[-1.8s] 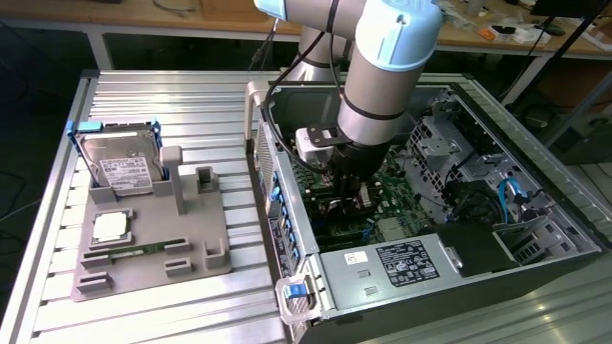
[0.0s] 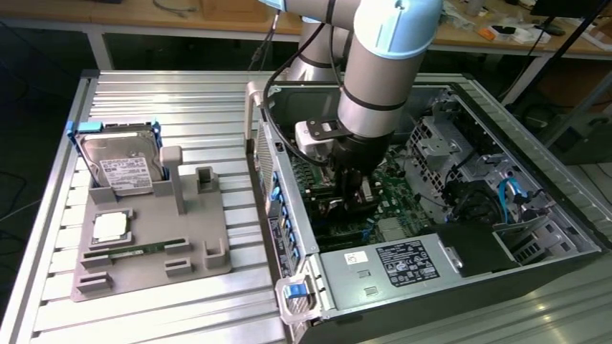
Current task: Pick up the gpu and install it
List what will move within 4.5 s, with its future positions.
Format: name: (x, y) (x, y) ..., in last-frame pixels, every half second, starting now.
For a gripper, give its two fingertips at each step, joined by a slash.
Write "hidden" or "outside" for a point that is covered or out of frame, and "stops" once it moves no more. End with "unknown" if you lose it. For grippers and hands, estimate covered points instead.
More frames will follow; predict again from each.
gripper: (340, 194)/(346, 209) (341, 192)/(347, 207) (342, 190)/(348, 205) (343, 187)/(350, 202) (344, 185)/(351, 200) (345, 184)/(352, 199) (345, 183)/(352, 198) (346, 184)/(351, 197) (348, 189)/(349, 192) (349, 190)/(349, 191)

